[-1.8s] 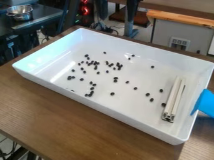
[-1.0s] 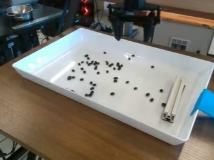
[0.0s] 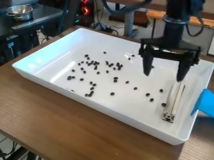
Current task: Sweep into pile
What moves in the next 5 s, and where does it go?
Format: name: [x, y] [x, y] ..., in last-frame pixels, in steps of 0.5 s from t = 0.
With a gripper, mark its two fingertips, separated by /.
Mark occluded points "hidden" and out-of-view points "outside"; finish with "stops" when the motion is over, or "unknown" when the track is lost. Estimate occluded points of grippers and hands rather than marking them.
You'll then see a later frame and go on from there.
aluminum extrusion bar: [174, 99] [174, 99] [174, 99] [166, 96] [159, 93] [147, 88] [120, 75] [90, 69] [76, 64] [95, 55] [107, 59]
black beans: [102, 73] [102, 73] [102, 73] [102, 73] [102, 73] [101, 72] [97, 70] [85, 69] [75, 66] stops
black robot gripper: [147, 75]/[179, 82] [156, 88]/[188, 94] [163, 97]/[194, 104] [157, 94]/[182, 99] [151, 90]/[169, 94] [141, 85]/[154, 88] [115, 70]/[125, 75] [85, 65]/[95, 69] [71, 60]/[79, 65] [88, 51]/[98, 56] [99, 55]/[111, 59]

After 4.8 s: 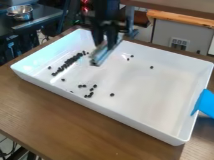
aluminum extrusion bar: [106, 49] [107, 73] [101, 84] [83, 76] [78, 60] [90, 44] [104, 39] [122, 53] [140, 66] [140, 69] [112, 58]
black beans: [74, 67] [74, 67] [73, 66] [71, 64] [68, 60] [66, 59] stops
white tray: [117, 83] [117, 83] [117, 83] [117, 82] [119, 80] [119, 80] [119, 80] [119, 80] [119, 80] [119, 80] [120, 79]
black robot gripper: [98, 46]/[110, 50] [100, 69]/[112, 73] [95, 80]/[106, 85] [77, 72]/[88, 77] [73, 56]/[82, 60] [83, 39]/[94, 44] [97, 35]/[108, 40] [116, 48]/[127, 53] [134, 62]/[145, 67] [135, 65]/[146, 69] [105, 55]/[116, 57]

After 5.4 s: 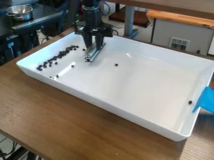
aluminum extrusion bar: [95, 51] [100, 48] [105, 45] [105, 49] [94, 56] [72, 58] [100, 57] [149, 63] [169, 76] [179, 90] [178, 93]
black beans: [64, 57] [64, 57] [64, 57] [64, 57] [63, 58] [60, 58] stops
black robot gripper: [89, 48]/[98, 50] [94, 47]/[104, 47] [99, 45]/[111, 45] [99, 50]/[110, 49] [88, 56]/[99, 56] [66, 58]/[77, 58] [95, 56]/[107, 57] [143, 61]/[157, 63] [163, 74]/[177, 77] [173, 87]/[187, 91] [171, 91]/[185, 95]

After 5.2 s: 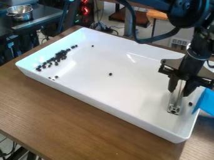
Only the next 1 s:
aluminum extrusion bar: [178, 95] [189, 95] [192, 96]
black robot gripper: [171, 92]/[185, 97] [181, 93]/[196, 97] [183, 94]/[199, 98]

